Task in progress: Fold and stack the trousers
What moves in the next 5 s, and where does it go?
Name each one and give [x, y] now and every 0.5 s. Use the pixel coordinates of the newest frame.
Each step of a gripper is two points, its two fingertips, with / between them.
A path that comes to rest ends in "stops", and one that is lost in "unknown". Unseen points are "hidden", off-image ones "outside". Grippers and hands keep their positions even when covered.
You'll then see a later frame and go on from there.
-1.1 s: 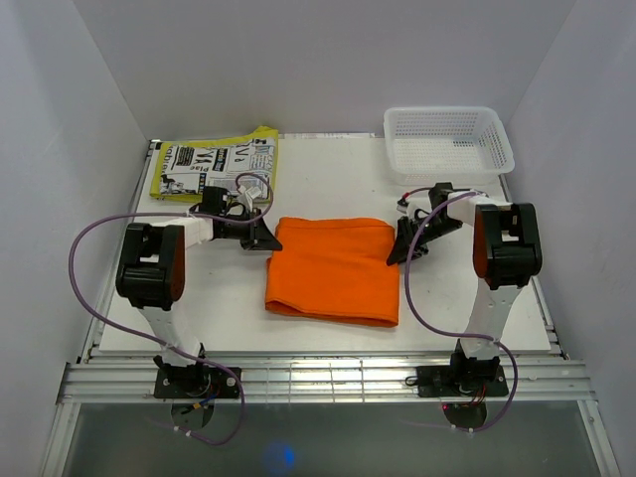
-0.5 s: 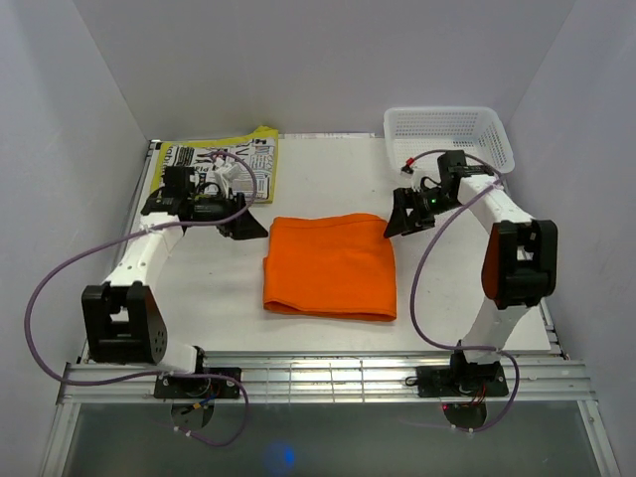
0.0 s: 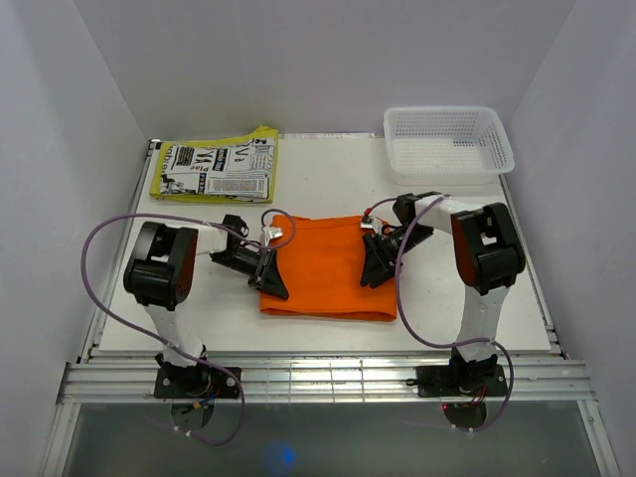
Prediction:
folded orange trousers: [329, 268] [326, 260] [324, 257] [324, 257] [322, 255] [322, 254] [322, 253] [322, 254] [322, 255] [323, 254] [322, 242]
robot's left gripper: [287, 296]/[289, 295] [268, 267]/[277, 261] [222, 206]/[245, 203] [227, 253]/[244, 236] [226, 276]/[241, 255] [241, 283]/[257, 261] [260, 287]/[269, 271] [269, 277]/[269, 277] [269, 276]/[269, 275] [271, 267]/[272, 266] [270, 258]/[271, 257]
robot's right gripper: [361, 284]/[370, 286] [358, 257]/[369, 255] [322, 252]/[330, 221] [293, 305]/[295, 274] [288, 283]/[289, 281] [287, 285]/[287, 282] [284, 278]/[285, 275] [284, 282]/[293, 265] [379, 263]/[402, 261] [371, 288]/[387, 304] [373, 278]/[374, 279]

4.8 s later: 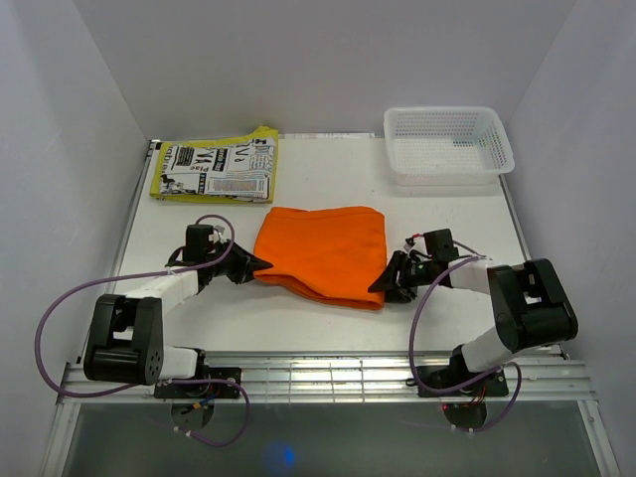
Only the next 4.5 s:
folded orange trousers: [323, 253] [321, 226] [320, 202] [309, 158] [258, 131] [222, 149] [215, 152] stops
robot's left gripper: [271, 267]/[271, 266] [270, 234]/[271, 234] [266, 226]/[267, 226] [251, 167]/[253, 167] [193, 133]/[195, 133] [164, 153]/[165, 152] [164, 165]/[166, 165] [118, 162]/[141, 159] [125, 155]/[149, 152] [155, 190]/[171, 184]
robot's right gripper: [369, 289]/[376, 297] [378, 241]/[380, 242] [374, 238]/[376, 238] [363, 181]/[365, 180] [295, 150]/[297, 148] [259, 168]/[261, 167] [254, 180]/[257, 177] [264, 179]/[281, 167] [292, 169]/[315, 155] [322, 158]/[345, 142]

